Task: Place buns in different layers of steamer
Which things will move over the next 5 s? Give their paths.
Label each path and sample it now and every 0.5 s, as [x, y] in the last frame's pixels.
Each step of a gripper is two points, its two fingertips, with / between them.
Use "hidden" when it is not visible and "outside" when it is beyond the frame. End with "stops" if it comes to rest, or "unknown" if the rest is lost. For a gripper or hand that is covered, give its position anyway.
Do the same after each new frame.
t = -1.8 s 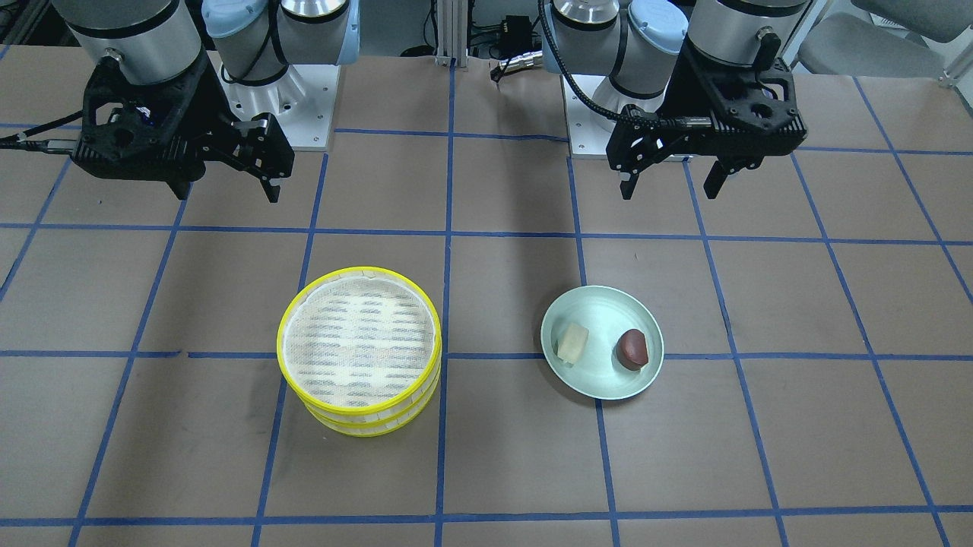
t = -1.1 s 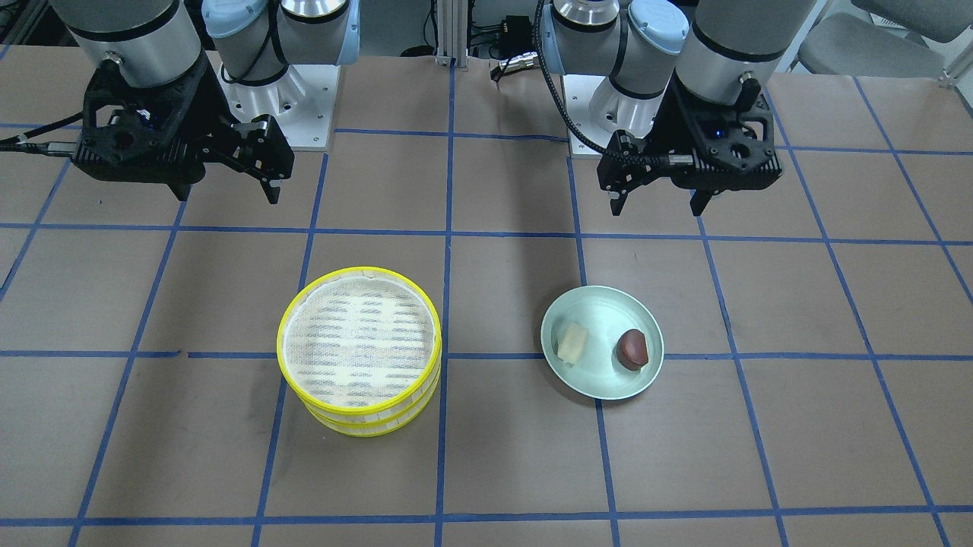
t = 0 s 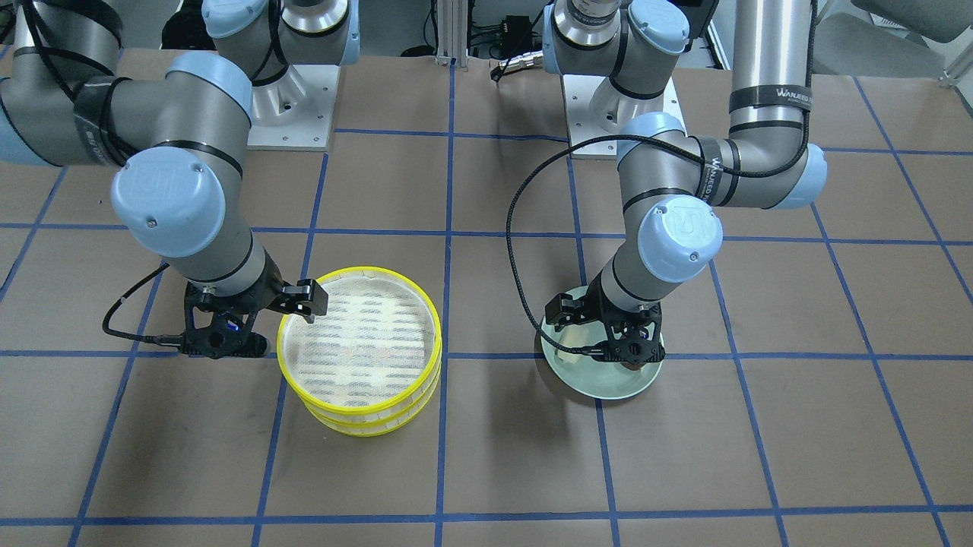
yellow-rimmed steamer layer: [360, 345] [360, 345] [358, 343] [349, 336] [341, 330] [273, 326] [232, 322] [212, 317] [196, 313] [203, 313] [253, 316]
white bun: [572, 342] [572, 342] [574, 344] [580, 349] [587, 354] [536, 345] hidden hidden hidden hidden hidden
robot's left gripper: [612, 326]/[558, 325] [603, 339]/[551, 338] [589, 343]/[560, 341] [581, 347]/[576, 347] [591, 351]/[586, 350] [553, 336]/[549, 336] [443, 322]/[438, 323] [385, 332]/[380, 333] [400, 332]/[369, 337] [418, 323]/[361, 333] [439, 326]/[379, 332]
robot's right gripper: [309, 315]/[245, 312] [306, 325]/[262, 323] [292, 326]/[278, 325] [286, 325]/[280, 325] [267, 314]/[261, 314] [195, 302]/[189, 302] [118, 298]/[112, 297] [112, 295]/[106, 294] [113, 295]/[107, 294] [120, 295]/[114, 294] [148, 297]/[141, 297]

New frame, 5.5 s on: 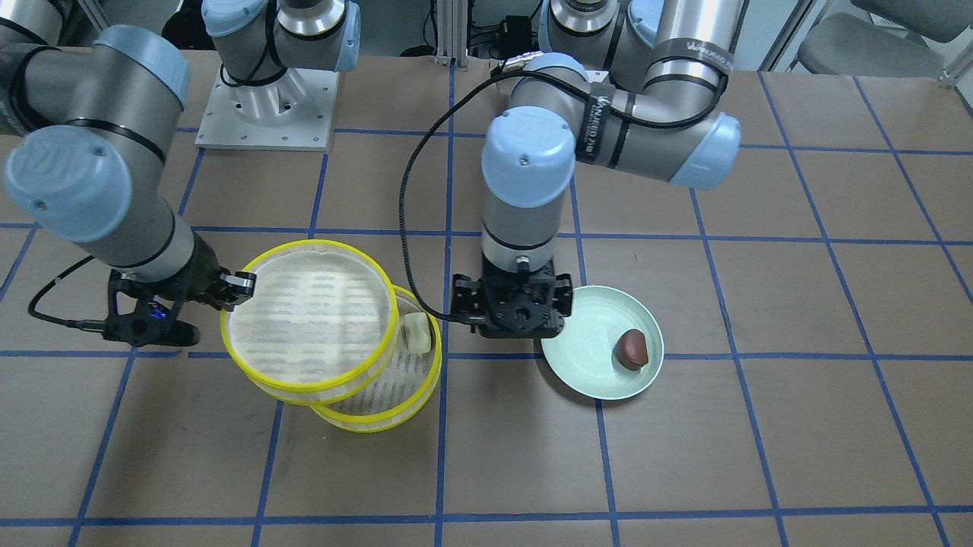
yellow-rimmed steamer layer: [312, 321] [352, 336] [358, 339] stops
brown bun: [631, 349] [631, 349] [631, 349] [631, 349] [628, 351] [624, 355] [619, 361] [571, 357] [489, 345] [407, 333] [369, 321]
robot's left gripper: [534, 328]/[471, 329] [653, 332]/[594, 329] [661, 332]/[605, 329] [652, 338]/[600, 335] [645, 343]/[600, 341] [625, 346]/[613, 345] [626, 353]/[619, 353] [562, 342]/[556, 342] [439, 317]/[433, 318] [383, 312]/[368, 315] [399, 308]/[348, 319]
robot's right gripper: [229, 303]/[223, 303] [279, 318]/[273, 318] [283, 329]/[277, 328] [284, 328]/[278, 327] [287, 325]/[279, 325] [295, 306]/[236, 301] [272, 235]/[193, 228] [270, 224]/[189, 217] [274, 217]/[196, 210] stops

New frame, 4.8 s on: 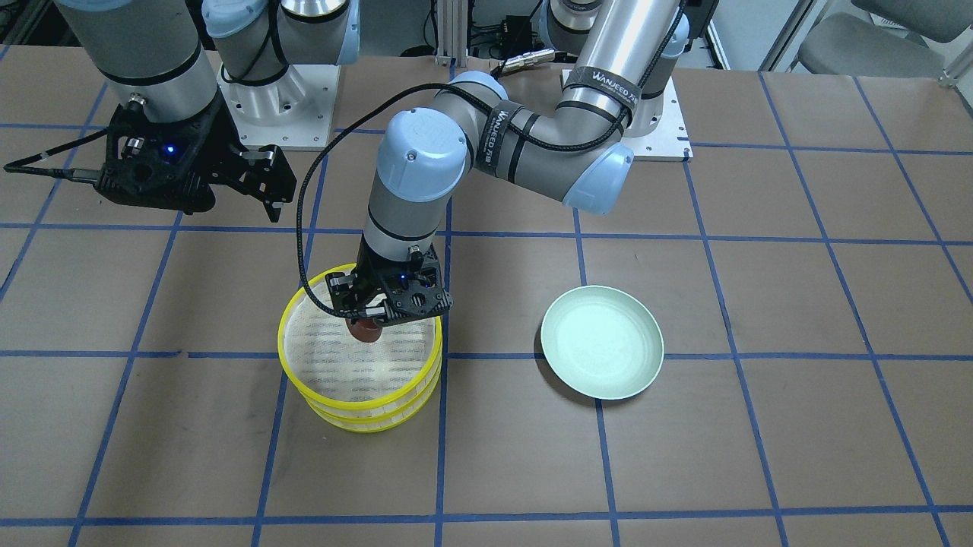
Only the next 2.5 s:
brown bun: [365, 327] [373, 316] [380, 305] stops
robot's left gripper: [391, 310]/[354, 318] [404, 306]/[344, 317] [472, 322]/[404, 325] [586, 293]/[514, 293] [705, 234]/[629, 234] [723, 209]/[647, 208]
robot's right gripper: [274, 217]/[197, 210] [274, 217]/[198, 210] [277, 229]/[201, 222] [276, 237]/[200, 230] [271, 249]/[191, 243] [274, 235]/[193, 230]

